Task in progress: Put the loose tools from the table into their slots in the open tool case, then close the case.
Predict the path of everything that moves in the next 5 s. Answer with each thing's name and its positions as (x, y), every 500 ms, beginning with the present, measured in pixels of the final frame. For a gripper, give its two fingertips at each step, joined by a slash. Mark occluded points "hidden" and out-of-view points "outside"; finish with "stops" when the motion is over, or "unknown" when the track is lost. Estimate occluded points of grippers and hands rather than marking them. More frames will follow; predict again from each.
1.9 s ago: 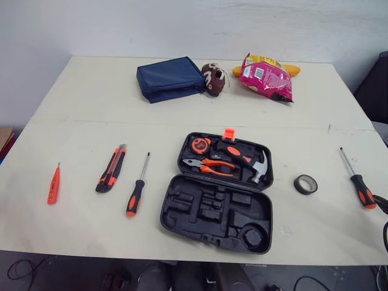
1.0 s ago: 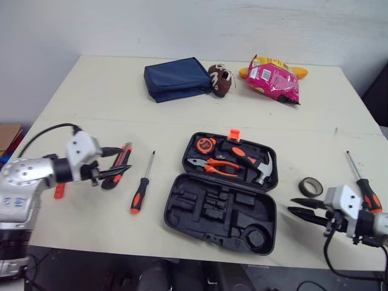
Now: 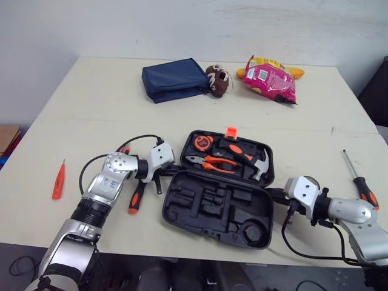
black tool case: (220, 189) (215, 186) (216, 184) (214, 185) (212, 186) (216, 186) (216, 186) (219, 186) stops
black and orange screwdriver: (139, 188) (136, 189) (138, 189) (136, 190) (134, 192) (138, 190) (138, 190) (141, 186) (143, 170) (164, 169) (198, 181)
black and orange screwdriver: (362, 186) (357, 182) (360, 182) (356, 181) (354, 181) (359, 184) (359, 185) (365, 188) stops
orange voltage tester pen: (59, 181) (55, 184) (55, 184) (52, 187) (50, 189) (55, 185) (56, 184) (60, 182) stops
left gripper: (183, 168)/(183, 171) (175, 172)/(175, 176) (147, 161)/(147, 163) (5, 169)/(6, 172) outside (47, 170)/(76, 181) (119, 180)/(150, 190) (123, 192)/(146, 198) (129, 175)/(143, 183) (150, 170)/(155, 180) (181, 179)/(182, 188)
right gripper: (261, 190)/(261, 193) (253, 181)/(253, 185) (276, 176)/(276, 179) (381, 196)/(382, 199) (369, 190)/(370, 193) (313, 152)/(298, 179) (270, 163)/(266, 199) (263, 163)/(259, 200) (268, 157)/(261, 193) (269, 154)/(260, 189) (267, 155)/(256, 188)

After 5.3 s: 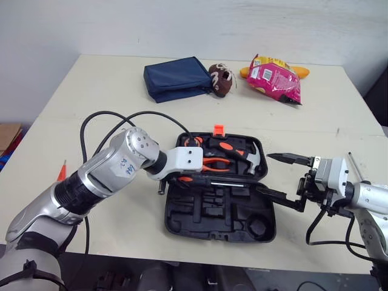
black and orange screwdriver: (205, 182) (202, 186) (207, 186) (207, 181) (207, 181) (210, 182) (213, 183) (212, 183) stops
orange voltage tester pen: (61, 181) (63, 180) (64, 179) (63, 180) (64, 180) (67, 178) (70, 179) (67, 180) (66, 180) (65, 181) (63, 182)
black and orange utility knife: (117, 168) (119, 167) (119, 167) (119, 167) (120, 167) (122, 166) (125, 166) (122, 168) (122, 168) stops
left gripper: (190, 178)/(189, 187) (189, 181)/(187, 190) (195, 181)/(193, 190) (198, 174)/(195, 192) (207, 176)/(206, 180) (214, 179)/(213, 182) (222, 180)/(221, 184) (174, 170)/(180, 184) (69, 172)/(80, 191) (48, 188)/(50, 197) (126, 161)/(134, 185)
right gripper: (266, 155)/(255, 187) (279, 165)/(269, 199) (287, 173)/(277, 206) (286, 175)/(276, 207) (286, 178)/(276, 210) (289, 184)/(278, 216) (293, 186)/(281, 217) (333, 192)/(318, 220) (387, 200)/(370, 224) outside outside

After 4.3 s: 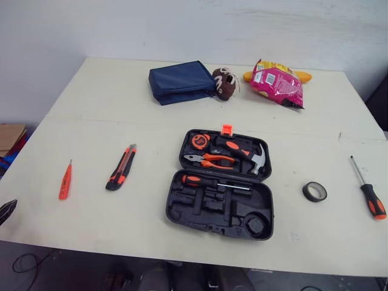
black and orange screwdriver: (370, 192) (370, 191) (370, 190) (367, 187) (367, 189) (322, 192) (276, 195) (231, 198) (232, 192) (235, 194) (231, 196)
orange voltage tester pen: (65, 181) (64, 182) (62, 182) (59, 182) (61, 182) (59, 182) stops
black and orange utility knife: (121, 168) (120, 169) (118, 169) (115, 169) (118, 169) (116, 169) stops
left gripper: (16, 199)/(17, 202) (95, 172)/(100, 190) (173, 144)/(184, 178) (194, 161)/(196, 199) (193, 165)/(192, 205) (182, 168)/(182, 207) (171, 171)/(172, 209) (161, 174)/(162, 211) (161, 172)/(161, 210) (159, 175)/(159, 211) (160, 176)/(162, 212)
right gripper: outside outside (379, 198)/(364, 200) (374, 193)/(355, 198) (375, 192)/(362, 196) (331, 192)/(322, 199) (287, 193)/(281, 202) (242, 193)/(241, 205) (244, 189)/(241, 199) (247, 191)/(244, 202) (241, 192)/(239, 204)

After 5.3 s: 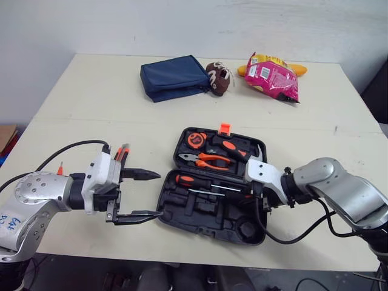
orange voltage tester pen: (56, 182) (55, 184) (55, 184) (54, 185) (54, 186) (55, 186) (55, 187) (50, 190) (52, 187) (55, 185) (56, 184)
left gripper: (161, 176)/(164, 213) (161, 180)/(163, 216) (156, 178)/(159, 213) (158, 175)/(161, 210) (158, 172)/(162, 207) (106, 164)/(120, 193) (32, 156)/(58, 176) outside (19, 195)/(54, 195) (35, 187)/(68, 186) (43, 185)/(73, 187)
right gripper: (239, 192)/(238, 204) (236, 189)/(233, 213) (228, 180)/(232, 204) (220, 187)/(221, 200) (214, 192)/(214, 196) (263, 179)/(258, 192) (333, 164)/(318, 191) (332, 150)/(313, 172) (285, 150)/(274, 180) (249, 152)/(244, 188) (245, 153)/(240, 189)

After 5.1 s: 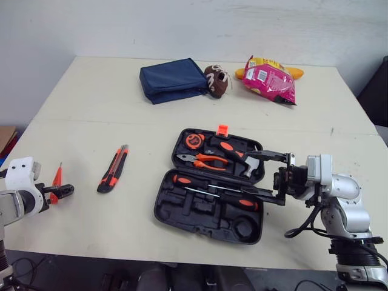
orange voltage tester pen: (56, 184) (91, 179) (127, 174) (165, 184) (187, 193) (192, 194) stops
left gripper: (44, 185)/(73, 188) (80, 179)/(98, 184) (117, 173)/(123, 181) (151, 179)/(150, 188) (174, 186)/(172, 195) (180, 187)/(179, 196) (179, 188)/(178, 197) (181, 188)/(180, 198) (184, 187)/(182, 197) (189, 186)/(186, 208) (200, 187)/(197, 194)
right gripper: (245, 153)/(240, 189) (250, 156)/(245, 191) (255, 158)/(249, 193) (262, 169)/(256, 204) (267, 178)/(261, 214) (269, 181)/(263, 216) (269, 178)/(261, 213) (269, 175)/(260, 210) (265, 180)/(256, 213) (265, 185)/(257, 220) (266, 182)/(257, 216)

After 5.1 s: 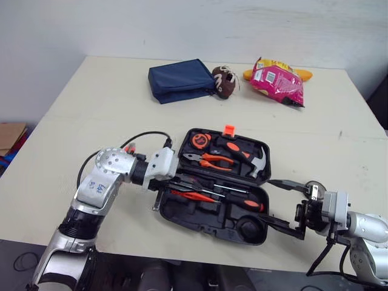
black and orange utility knife: (120, 167) (119, 167) (119, 167) (118, 168) (117, 169) (115, 170) (116, 169) (116, 169) (118, 167) (143, 154) (182, 192)
left gripper: (202, 187)/(200, 190) (199, 193)/(198, 197) (202, 194)/(201, 198) (131, 173)/(141, 184) (59, 153)/(82, 170) (32, 157)/(60, 171) (70, 157)/(98, 163) (101, 166)/(126, 171) (111, 168)/(127, 171) (139, 151)/(146, 163) (175, 187)/(175, 200)
right gripper: (266, 181)/(257, 215) (265, 176)/(256, 210) (266, 178)/(257, 212) (322, 179)/(307, 209) (377, 179)/(358, 206) (367, 170)/(343, 194) (304, 153)/(286, 181) (279, 164)/(268, 194) (278, 178)/(268, 210) (271, 176)/(263, 213) (267, 181)/(259, 219)

